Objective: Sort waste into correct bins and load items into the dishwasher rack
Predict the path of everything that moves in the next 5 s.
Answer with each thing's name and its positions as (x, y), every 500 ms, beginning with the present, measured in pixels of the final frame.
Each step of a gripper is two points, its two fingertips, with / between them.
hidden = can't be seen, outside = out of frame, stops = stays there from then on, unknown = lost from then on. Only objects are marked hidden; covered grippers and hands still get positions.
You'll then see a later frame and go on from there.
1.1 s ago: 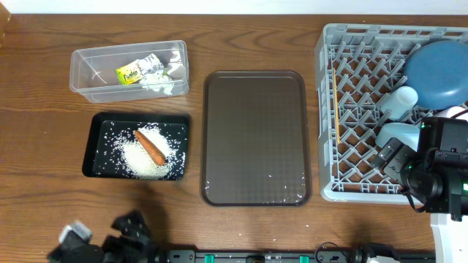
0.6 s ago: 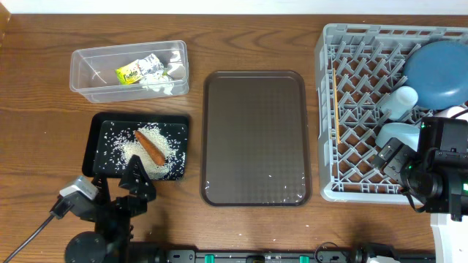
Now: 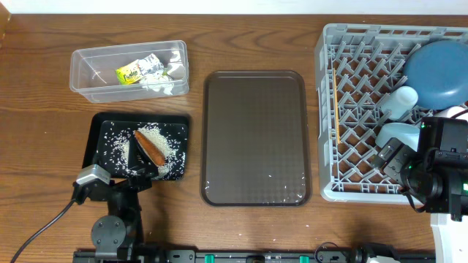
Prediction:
robot's left gripper: (98, 155)/(132, 140) (106, 153)/(141, 140) (113, 156)/(150, 145) stops
robot's right gripper: (383, 155)/(420, 182) (383, 154)/(420, 182) (383, 155)/(420, 182) (383, 155)/(420, 182) (383, 155)/(420, 182) (395, 147)/(430, 175) (355, 140)/(387, 146) (348, 147)/(384, 149) (347, 150)/(388, 148) stops

